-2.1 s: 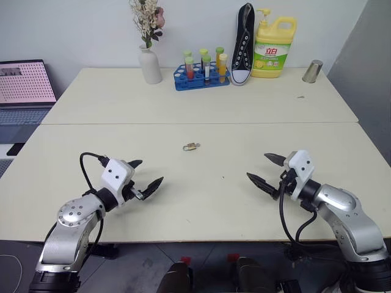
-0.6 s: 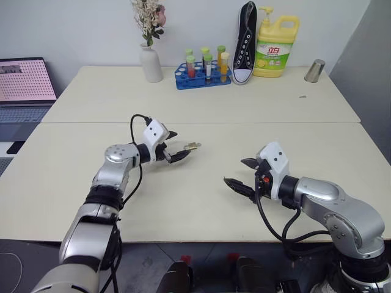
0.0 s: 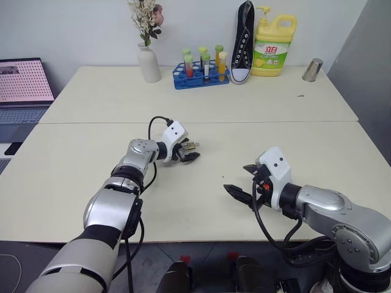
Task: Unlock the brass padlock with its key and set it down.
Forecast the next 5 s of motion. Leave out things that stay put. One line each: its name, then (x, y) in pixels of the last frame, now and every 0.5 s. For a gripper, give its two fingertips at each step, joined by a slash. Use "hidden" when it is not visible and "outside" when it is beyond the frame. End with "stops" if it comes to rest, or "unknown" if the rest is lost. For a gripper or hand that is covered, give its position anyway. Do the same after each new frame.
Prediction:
brass padlock: (189, 146) (188, 149) (200, 181) (211, 183) (208, 176) (210, 177) stops
small silver key: (197, 145) (195, 147) (210, 180) (222, 185) (220, 178) stops
left gripper: (189, 139)/(200, 154) (191, 146)/(195, 151) (206, 177)/(205, 184) (218, 178)/(216, 187) (215, 171)/(213, 181) (216, 172)/(214, 182) (217, 174)/(215, 184) (217, 173)/(215, 183) (214, 171)/(212, 181) (214, 173)/(212, 183) (215, 174)/(213, 184)
right gripper: (243, 167)/(223, 185) (244, 165)/(224, 183) (256, 177)/(238, 199) (239, 173)/(225, 195) (224, 173)/(213, 192) (219, 178)/(215, 188) (221, 180)/(219, 183) (220, 180)/(219, 182) (224, 177)/(219, 186) (226, 175)/(215, 193) (213, 174)/(206, 186)

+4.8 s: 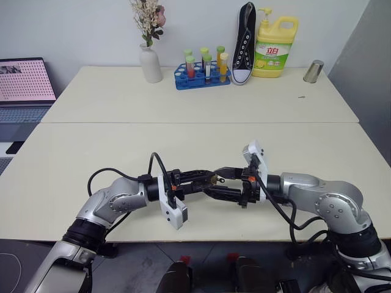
left gripper: (215, 174)/(213, 184) (215, 174)/(213, 186) (210, 174)/(210, 199) (195, 164)/(200, 190) (195, 159)/(196, 165) (203, 162)/(203, 164) (206, 170)/(206, 173) (207, 176)/(207, 180) (209, 180)/(208, 183) (208, 181)/(208, 183) (200, 185)/(201, 191)
right gripper: (214, 172)/(203, 190) (211, 176)/(208, 182) (210, 176)/(208, 182) (214, 174)/(212, 179) (212, 174)/(211, 179) (212, 175)/(210, 179) (211, 175)/(210, 180) (211, 176)/(210, 181) stops

